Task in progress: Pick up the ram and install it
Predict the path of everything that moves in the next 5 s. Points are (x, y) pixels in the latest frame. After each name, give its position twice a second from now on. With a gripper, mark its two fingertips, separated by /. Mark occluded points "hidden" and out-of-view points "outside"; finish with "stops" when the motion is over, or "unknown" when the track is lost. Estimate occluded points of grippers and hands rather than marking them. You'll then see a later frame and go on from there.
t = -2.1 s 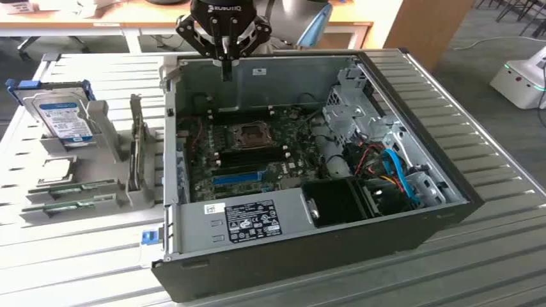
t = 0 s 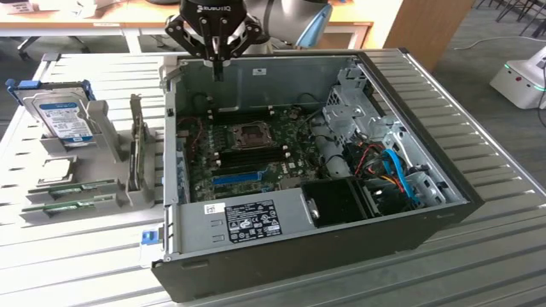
gripper: (216, 81)/(222, 81) (210, 82)/(216, 82) (205, 82)/(211, 82) (198, 83)/(204, 83) (193, 83)/(199, 83) (187, 83)/(193, 83) (182, 84)/(188, 84) (177, 84)/(183, 84) (173, 85)/(179, 85) (171, 85)/(177, 85) (169, 85)/(174, 85)

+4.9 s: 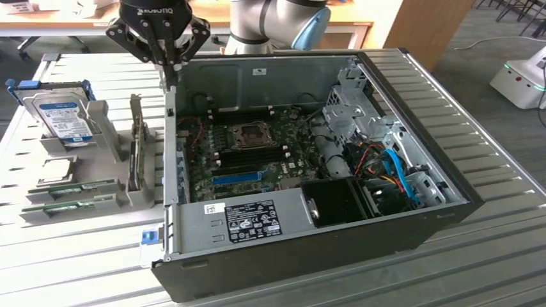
gripper: (169, 85)/(175, 85) (167, 86)/(173, 86) (165, 86)/(171, 86) (163, 86)/(169, 86) (158, 87)/(164, 87) (152, 87)/(159, 87) (145, 87)/(152, 87) (137, 88)/(144, 88) (129, 88)/(136, 88) (123, 89)/(129, 89) (116, 89)/(123, 89)

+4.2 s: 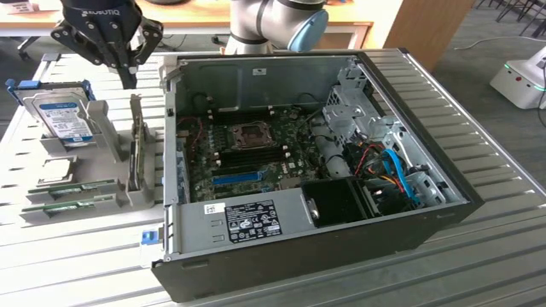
gripper: (126, 89)/(133, 89) (120, 89)/(127, 89) (114, 90)/(121, 90) (107, 90)/(114, 90) (102, 90)/(108, 90) (96, 91)/(103, 91) (90, 91)/(96, 91) (84, 92)/(91, 92) (78, 92)/(85, 92) (72, 93)/(79, 93) (66, 93)/(73, 93)

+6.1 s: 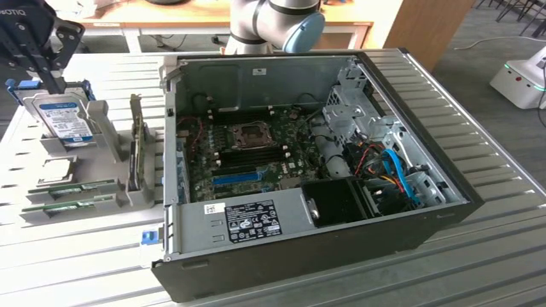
gripper: (53, 94)/(61, 94) (48, 94)/(56, 94) (44, 94)/(51, 94) (38, 94)/(46, 94) (32, 95)/(40, 95) (28, 95)/(35, 95) (26, 96)/(33, 96) (26, 96)/(33, 96) (25, 97)/(32, 97) (23, 101)/(30, 101) (20, 104)/(28, 104)

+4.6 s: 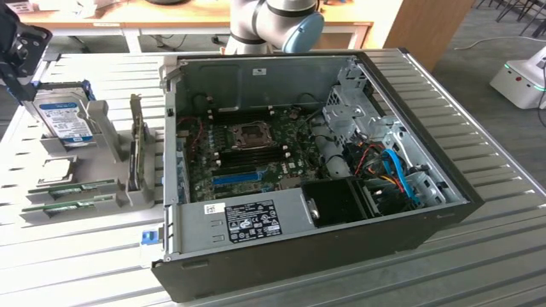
gripper: (22, 101)/(30, 101) (20, 105)/(28, 105) (17, 109)/(25, 109) (15, 113)/(23, 112) stops

